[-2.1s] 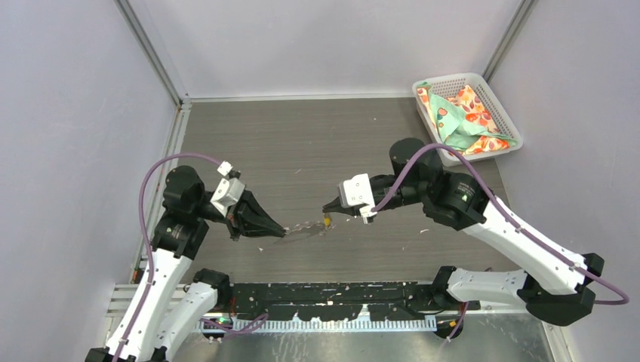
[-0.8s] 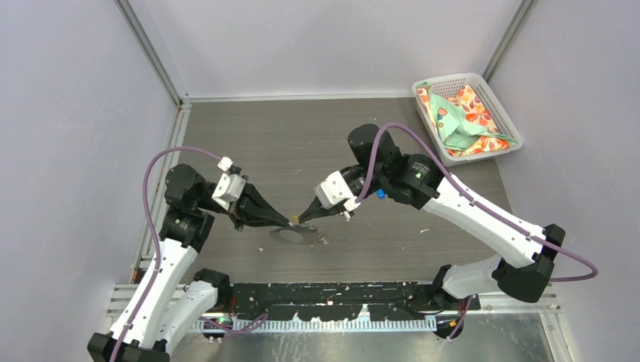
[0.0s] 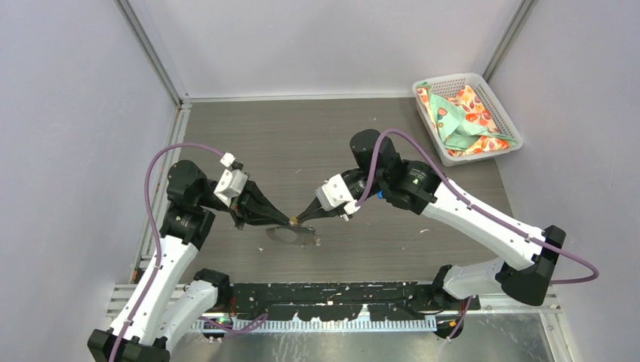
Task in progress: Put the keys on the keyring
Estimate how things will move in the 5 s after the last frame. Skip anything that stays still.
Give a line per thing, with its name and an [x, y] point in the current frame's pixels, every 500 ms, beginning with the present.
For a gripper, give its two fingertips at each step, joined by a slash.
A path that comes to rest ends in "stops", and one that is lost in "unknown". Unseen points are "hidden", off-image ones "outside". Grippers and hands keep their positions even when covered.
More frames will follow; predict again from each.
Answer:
metal keyring plate with small rings: [292, 235] [289, 236] [289, 235] [291, 238] [279, 236] [273, 235] [273, 235] [273, 235] [274, 223] [279, 242] [290, 251]
yellow-headed key: [294, 221] [296, 223] [297, 222] [304, 216] [317, 219] [328, 223] [332, 225] [332, 224] hidden hidden hidden
robot's left gripper: [288, 221]/[288, 222] [288, 221]/[288, 221] [290, 219]/[290, 219] [290, 217]/[290, 217] [291, 213]/[290, 215] [259, 206]/[267, 221] [244, 208]/[252, 223] [250, 211]/[253, 217] [256, 219]/[256, 219] [270, 193]/[270, 194] [284, 235]/[283, 236]
robot's right gripper: [297, 220]/[297, 220] [300, 223]/[300, 223] [298, 220]/[298, 220] [306, 215]/[306, 215] [309, 212]/[309, 212] [330, 219]/[330, 219] [330, 216]/[330, 216] [331, 216]/[331, 216] [332, 213]/[332, 213] [339, 220]/[339, 220] [343, 223]/[343, 223]

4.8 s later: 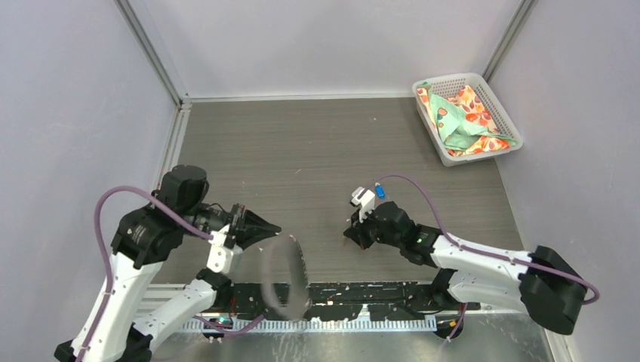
metal keyring plate with small rings: [285, 277] [290, 227] [268, 278] [281, 275] [296, 259] [286, 258] [303, 253] [310, 258] [303, 258] [304, 260] [289, 255]
yellow-headed key: hidden [343, 220] [335, 230] [332, 235] [331, 231] hidden hidden hidden hidden hidden hidden
robot's left gripper: [282, 229]/[281, 230] [285, 246]/[285, 246] [285, 252]/[284, 253] [286, 255]/[285, 255] [289, 256]/[289, 257] [294, 246]/[294, 247] [297, 239]/[297, 240] stops
robot's right gripper: [345, 233]/[345, 233] [339, 208]/[339, 208] [335, 224]/[335, 224] [333, 228]/[338, 221] [319, 212]/[328, 176] [303, 256]/[300, 217] [299, 241]/[302, 218] [297, 236]/[298, 230] [300, 238]/[300, 229] [299, 243]/[299, 233] [298, 234]/[298, 234]

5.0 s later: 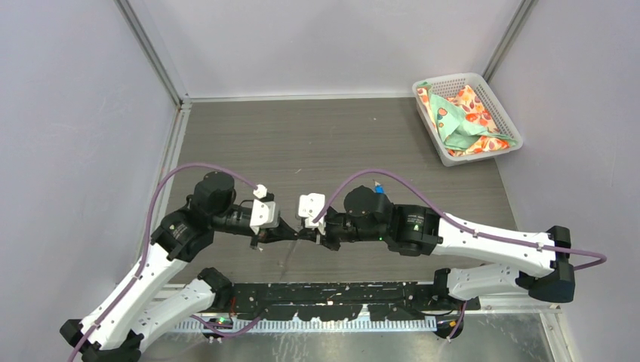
metal keyring plate with small rings: [289, 256] [296, 248] [304, 252] [298, 256] [300, 244] [300, 252] [295, 261] [303, 251] stops
robot's right gripper: [298, 234]/[298, 234] [304, 230]/[304, 230] [303, 228]/[303, 228] [304, 229]/[304, 229] [316, 243]/[318, 225] [330, 232]/[336, 210] [327, 234]/[332, 211] [305, 235]/[306, 224] [305, 239]/[305, 230] [303, 236]/[303, 231] [301, 232]/[301, 232]

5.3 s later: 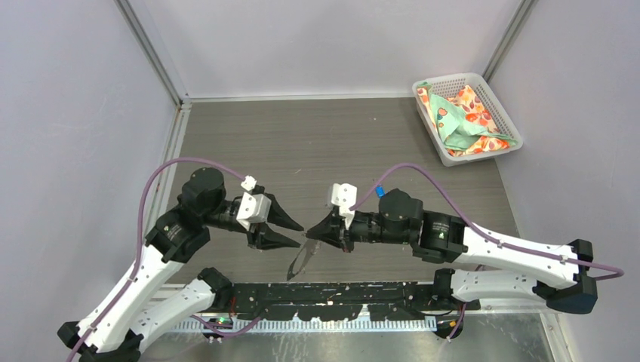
robot's left gripper: [303, 231]/[301, 244] [304, 227]/[304, 236] [304, 234]/[303, 240] [305, 233]/[305, 234] [303, 226]/[303, 226] [300, 230]/[300, 231] [294, 238]/[294, 238] stops
robot's right gripper: [307, 232]/[307, 232] [305, 233]/[305, 233] [304, 233]/[304, 233] [304, 232]/[304, 232] [307, 237]/[310, 223] [347, 229]/[365, 202] [341, 241]/[359, 228] [337, 234]/[350, 225] [332, 238]/[344, 227] [330, 239]/[338, 230] [336, 232]/[344, 221]

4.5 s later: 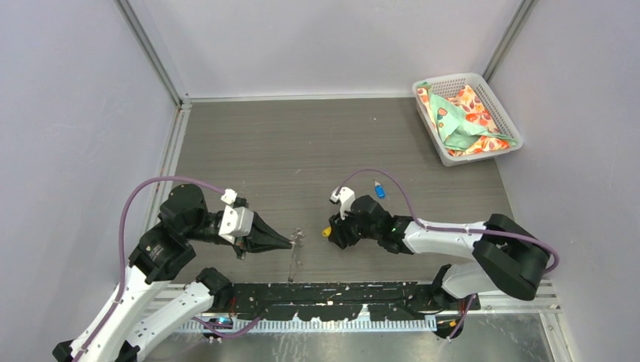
metal keyring plate with small rings: [295, 255] [297, 259] [295, 262] [294, 255] [295, 258] [295, 261] [297, 258] [298, 258] [294, 265] [292, 271] [291, 271]
yellow-headed key: [329, 231] [330, 231] [330, 231] [330, 230] [329, 225] [332, 222] [333, 231] hidden [331, 244] hidden [332, 243]
robot's right gripper: [330, 237]/[338, 229] [336, 234]/[345, 222] [337, 234]/[343, 225] [334, 230]/[339, 221] [333, 224]/[333, 224] [333, 222]/[333, 222] [331, 222]/[331, 222] [331, 232]/[331, 232] [323, 235]/[325, 233] [322, 236]/[333, 226] [331, 218]/[356, 211]

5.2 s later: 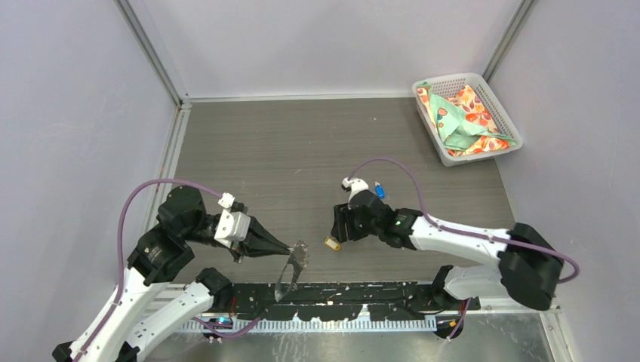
metal keyring plate with small rings: [291, 271] [292, 267] [292, 267] [292, 266] [298, 262] [299, 264] [301, 261] stops
yellow-headed key: [332, 243] [332, 244] [331, 244] [328, 244] [333, 230] [342, 231] [329, 245] [322, 243] [315, 240] stops
robot's left gripper: [291, 249]/[291, 250] [291, 247]/[291, 248] [292, 247]/[291, 247] [291, 247]/[291, 248] [293, 246]/[293, 247] [300, 247]/[300, 248] [300, 246]/[300, 247] [299, 242]/[299, 243] stops
robot's right gripper: [334, 233]/[348, 228] [324, 239]/[333, 235] [325, 239]/[329, 237] [325, 236]/[325, 236] [335, 225]/[335, 225] [343, 224]/[343, 224] [329, 240]/[329, 240] [324, 238]/[324, 238] [316, 239]/[316, 239] stops

